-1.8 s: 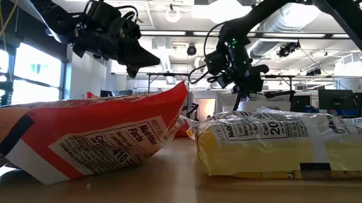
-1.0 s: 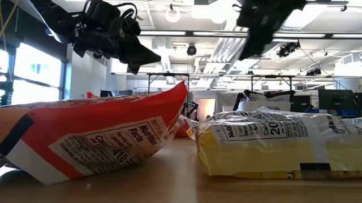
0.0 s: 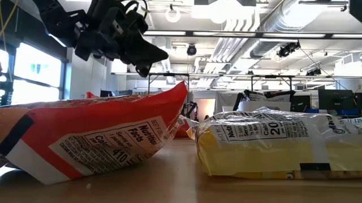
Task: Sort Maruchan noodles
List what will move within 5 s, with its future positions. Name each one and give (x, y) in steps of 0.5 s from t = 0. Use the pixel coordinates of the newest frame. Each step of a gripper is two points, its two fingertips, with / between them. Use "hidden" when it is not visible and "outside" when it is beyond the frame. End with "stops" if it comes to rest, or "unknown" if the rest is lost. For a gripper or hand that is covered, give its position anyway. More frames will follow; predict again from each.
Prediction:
white plastic bin: hidden hidden hidden hidden hidden (356, 112) (358, 110) (356, 110) (356, 111) (359, 101) (355, 106)
robot's left gripper: (168, 55)/(168, 55) (169, 50)/(169, 49) (169, 49)/(169, 48) (170, 49)/(170, 49) (170, 51)/(170, 51) (170, 51)/(170, 51) (173, 46)/(172, 46) (175, 55)/(175, 54) (177, 59)/(177, 59) (178, 55)/(178, 54) (206, 25)/(206, 24)

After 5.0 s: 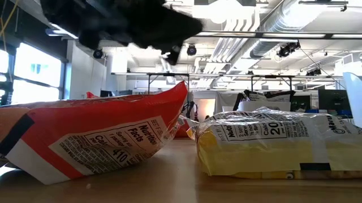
white plastic bin: (355, 106) (351, 111) (347, 113) (345, 114) (343, 114) (342, 114) (340, 114) (342, 114) (346, 113) (351, 111) (355, 108)
robot's left gripper: (206, 25)/(206, 24) (320, 13)/(322, 1) outside outside outside outside outside outside (345, 24)/(347, 18) outside outside

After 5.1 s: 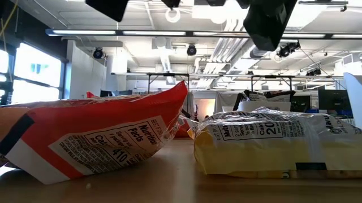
red and orange ramen packet: (90, 133) (90, 133) (90, 133) (90, 133) (90, 133) (90, 133) (90, 133) (90, 133) (94, 133) (95, 131) (98, 131)
white plastic bin: (356, 107) (354, 108) (354, 109) hidden hidden hidden hidden (351, 113) (347, 117) stops
robot's left gripper: outside outside outside outside outside outside outside outside (194, 117)/(184, 124) (207, 117)/(192, 128) (222, 135)/(219, 137)

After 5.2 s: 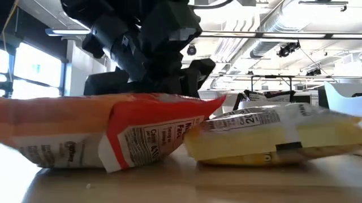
red and orange ramen packet: (101, 131) (100, 132) (101, 133) (101, 133) (99, 134) (92, 134) (88, 135) (87, 135) (84, 136) stops
yellow creamy chicken ramen packet: (271, 135) (258, 135) (253, 135) (246, 128) (226, 115) (173, 89) (174, 77) (176, 70) (182, 55) (188, 42) hidden
robot's left gripper: (211, 137)/(211, 137) (196, 114)/(194, 115) (203, 129)/(189, 138) (204, 129)/(203, 129) (169, 92)/(169, 92) (130, 38)/(130, 38) (143, 18)/(143, 18) (152, 6)/(152, 6) (154, 1)/outside outside (129, 11)/(124, 3)
robot's right gripper: outside outside outside outside (244, 21)/(246, 24) outside/(231, 11) (180, 8)/(198, 31) (156, 62)/(186, 71) (152, 60)/(164, 64) (199, 8)/(201, 13) outside

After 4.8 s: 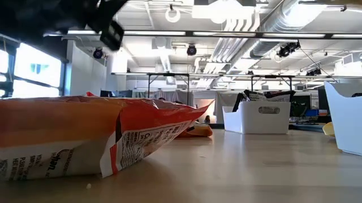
red and orange ramen packet: (83, 136) (83, 136) (83, 136) (83, 136) (83, 136) (83, 136) (83, 136) (83, 136) (83, 136) (83, 136) (80, 122)
robot's left gripper: outside (130, 10)/(124, 1) (130, 12)/(124, 3) (126, 10)/(120, 1) (127, 11)/(121, 2) (127, 11)/(121, 2) (127, 11)/(121, 2) (128, 12)/(122, 3) (137, 13)/(133, 6) (91, 54)/(83, 45) (105, 108)/(86, 86)
robot's right gripper: outside outside outside outside outside outside outside outside (257, 19)/(255, 21) (179, 62)/(179, 66) (174, 49)/(176, 75)

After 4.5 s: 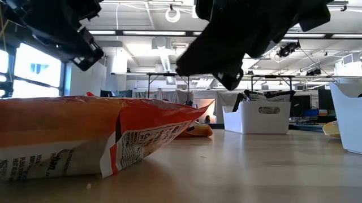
red and orange ramen packet: (83, 136) (80, 122) (77, 107) (74, 93) (78, 102) (82, 110) (92, 117) (110, 120) (128, 123) (127, 123) (111, 124)
robot's left gripper: (91, 54)/(83, 45) (105, 108)/(86, 86) (115, 137)/(85, 115) (95, 122)/(92, 121) (116, 30)/(116, 30) (48, 38)/(6, 22) (94, 128)/(92, 128) (134, 76)/(134, 75) (122, 59)/(121, 59) (98, 36)/(94, 33) (98, 87)/(68, 84)
robot's right gripper: (179, 62)/(179, 66) (174, 49)/(176, 75) (172, 51)/(175, 76) (172, 59)/(178, 82) (182, 50)/(189, 78) (184, 54)/(190, 74) (178, 58)/(186, 76) (178, 56)/(189, 81) (188, 53)/(213, 96) (162, 79)/(180, 113) (146, 69)/(158, 91)

